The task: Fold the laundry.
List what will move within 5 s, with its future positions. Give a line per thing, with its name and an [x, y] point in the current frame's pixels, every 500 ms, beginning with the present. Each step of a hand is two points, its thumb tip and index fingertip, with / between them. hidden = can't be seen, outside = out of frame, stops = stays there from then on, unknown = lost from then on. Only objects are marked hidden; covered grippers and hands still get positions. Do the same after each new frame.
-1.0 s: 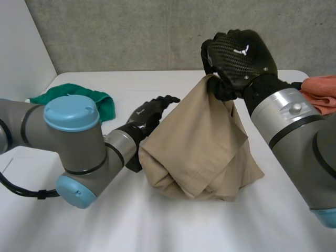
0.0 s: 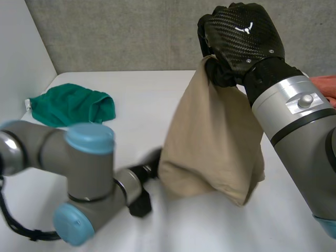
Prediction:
khaki shorts: [213, 138] [211, 151] [209, 164] [208, 169] [198, 162] [180, 151] [173, 148] [172, 149] [175, 123] [180, 81] [184, 38]
left robot hand: [176, 177]/[186, 149] [175, 163]/[188, 120] [175, 149]/[189, 91] [165, 201]/[185, 140] [146, 202]/[167, 148] [127, 140]/[142, 95] [119, 134]/[133, 91] [115, 169]/[129, 136] outside outside outside
right robot hand: [209, 65]/[207, 56] [239, 81]/[228, 54] [269, 97]/[249, 52] [275, 137]/[242, 97] [262, 152]/[231, 117] [246, 141]/[228, 99] [243, 145]/[226, 105] [237, 171]/[219, 142] [237, 148]/[223, 126] [242, 92]/[232, 75] [247, 36]/[242, 24]

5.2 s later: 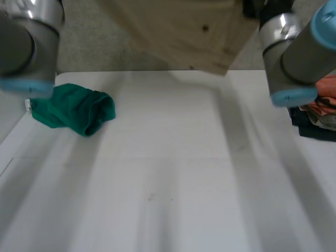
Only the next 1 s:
khaki shorts: [186, 21] [185, 115] [184, 172]
right robot hand: [249, 14]/[246, 3] [264, 139]/[243, 122] [274, 214]/[241, 193]

